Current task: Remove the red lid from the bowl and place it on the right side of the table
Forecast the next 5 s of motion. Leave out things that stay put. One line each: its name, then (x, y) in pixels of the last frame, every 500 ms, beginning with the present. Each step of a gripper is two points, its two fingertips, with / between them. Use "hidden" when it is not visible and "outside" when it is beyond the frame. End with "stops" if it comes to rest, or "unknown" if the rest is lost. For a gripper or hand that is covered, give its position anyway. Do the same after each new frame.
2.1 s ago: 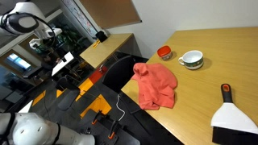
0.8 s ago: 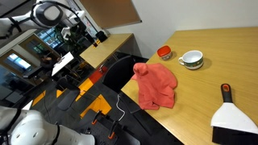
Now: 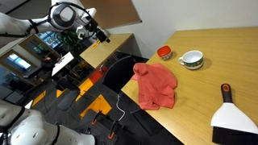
gripper: (109, 42)/(106, 38) (131, 43)/(128, 38) (143, 48)/(140, 43) (144, 47)/(141, 42) (152, 50)/(149, 44) (159, 55)/(156, 49) (161, 55)/(157, 49) (161, 58)/(157, 53) (162, 59)/(159, 53) (164, 59)/(161, 52) (166, 58)/(163, 53)

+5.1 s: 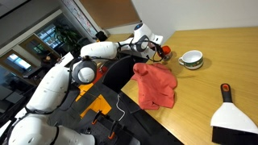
red lid: (164, 51) (164, 51) (164, 51) (164, 49) (164, 47) (165, 46) (167, 47) (168, 49) (168, 53) (170, 60) (175, 75)
gripper: (166, 58)/(163, 53) (166, 57)/(164, 54) (165, 56)/(164, 55) (165, 54)/(164, 53) (164, 50)/(163, 50) (166, 50)/(166, 50) (167, 50)/(167, 50) (167, 54)/(167, 54) (167, 58)/(167, 58) (168, 64)/(168, 63) (168, 83)/(168, 82)

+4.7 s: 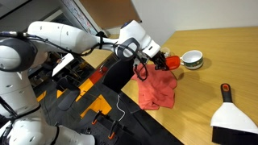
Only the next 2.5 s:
red lid: (171, 63) (178, 82) (184, 87) (191, 89) (198, 91) (204, 92)
gripper: (168, 70)/(168, 69) (170, 92)/(170, 91) (175, 94)/(176, 93) (186, 91)/(186, 90) (195, 94)/(197, 91) (195, 91)/(198, 80)

